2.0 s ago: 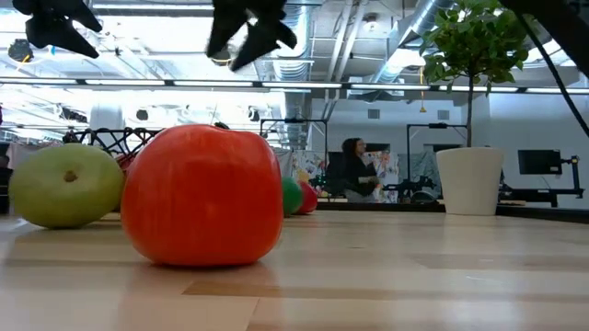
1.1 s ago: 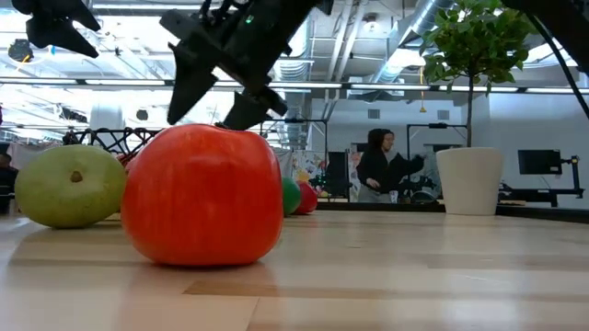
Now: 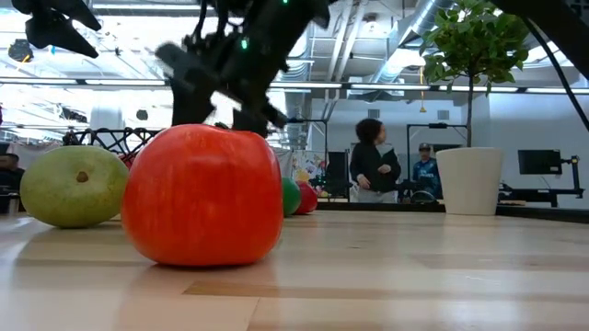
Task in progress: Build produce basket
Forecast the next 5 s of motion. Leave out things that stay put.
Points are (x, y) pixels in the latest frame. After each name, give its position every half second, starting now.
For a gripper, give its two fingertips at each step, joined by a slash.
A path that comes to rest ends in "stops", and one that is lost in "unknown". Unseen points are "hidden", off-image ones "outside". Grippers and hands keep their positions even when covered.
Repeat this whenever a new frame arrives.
dark red apple: hidden hidden (274, 189) (309, 190) (313, 192) stops
robot's right gripper: (170, 150)/(219, 163) (195, 128)/(237, 144) (197, 167)/(240, 175) (260, 123)/(287, 127) (323, 152)/(341, 141) outside/(367, 27) outside (437, 89)/(454, 91) (472, 125)/(478, 120) (447, 10)/(468, 35) outside

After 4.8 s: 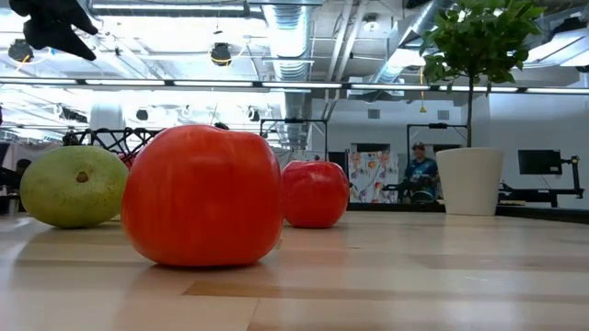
dark red apple: (313, 194) (313, 194) (313, 194) (312, 193) (310, 190) (301, 177) (279, 143) (257, 109) (234, 111) hidden hidden
robot's right gripper: outside/(404, 12) outside/(414, 6) (365, 97)/(389, 117) (300, 141)/(325, 152) (283, 181)/(311, 186) (290, 176)/(312, 182) (230, 45)/(255, 65) (238, 66)/(262, 81) (218, 100)/(243, 113) (207, 126)/(240, 135) (200, 78)/(230, 98)

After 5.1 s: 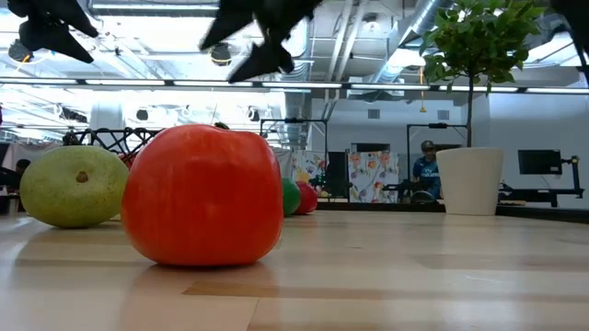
orange-red apple: (202, 196) (202, 196) (202, 196) (225, 196) (233, 85) (207, 86) (184, 112) (175, 123) (154, 173) (152, 178) (152, 178)
robot's left gripper: (93, 63)/(97, 40) (93, 63)/(96, 41) (92, 63)/(95, 41) (90, 65)/(94, 42) (90, 65)/(94, 42) (91, 65)/(94, 43) (92, 65)/(97, 45) (92, 65)/(97, 45) (90, 66)/(94, 46) (88, 67)/(92, 48) (83, 71)/(89, 51)
robot's right gripper: (201, 52)/(230, 85) outside/(238, 31) (116, 89)/(220, 136) (128, 217)/(227, 207) (195, 85)/(241, 100) (167, 49)/(200, 69) (150, 91)/(183, 110) (146, 108)/(182, 126) (140, 68)/(177, 93) (47, 22)/(108, 65) (2, 108)/(77, 137)

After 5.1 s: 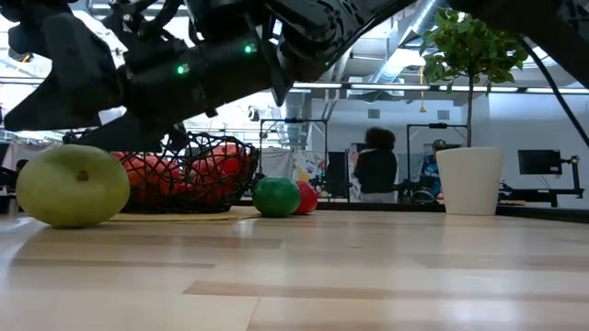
yellow-green mango: (73, 186) (68, 186) (63, 187) (29, 50) (118, 60) (138, 90) (151, 113) (157, 132) (168, 152) stops
robot's right gripper: (8, 119)/(81, 145) (23, 168)/(89, 181) (20, 159)/(78, 175) outside/(29, 44) (91, 27)/(124, 52) (129, 70)/(159, 88) (134, 99)/(164, 114) (130, 102)/(168, 117) (162, 59)/(198, 69) (285, 1)/(308, 16) (271, 67)/(296, 84)

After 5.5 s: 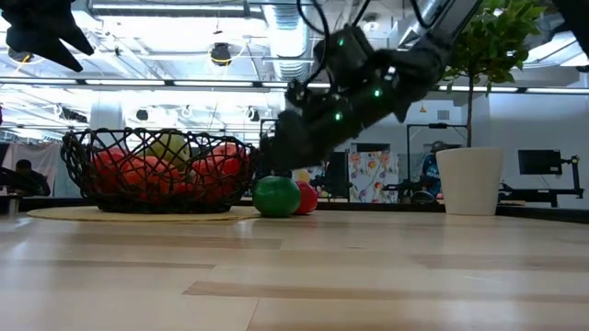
dark green lime: (276, 197) (277, 195) (276, 159) (274, 101) (257, 55) (193, 69) (175, 120) (175, 145) stops
robot's right gripper: (252, 163)/(274, 168) (257, 189)/(278, 191) (254, 185)/(273, 188) (260, 116)/(278, 128) (250, 26)/(269, 52) (169, 43)/(197, 64) (154, 103)/(190, 114) (179, 60)/(213, 74) (303, 55)/(325, 57) (298, 126)/(331, 136) (277, 181)/(313, 187)

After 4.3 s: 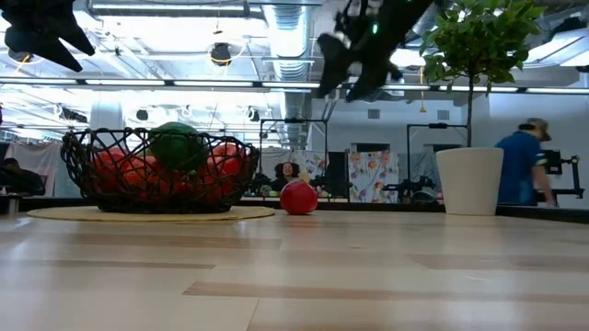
small round red fruit: (298, 198) (298, 198) (303, 198) (302, 179) (276, 115) (219, 50) (153, 87) (144, 108) (122, 130) (109, 152) (107, 154)
robot's right gripper: (317, 95)/(346, 100) (276, 168)/(310, 176) (286, 192)/(321, 198) (291, 189)/(318, 193) (277, 102)/(302, 117) (215, 38)/(239, 64) (136, 81)/(169, 97) (142, 98)/(171, 111) (136, 94)/(170, 113) (128, 54)/(165, 86) outside

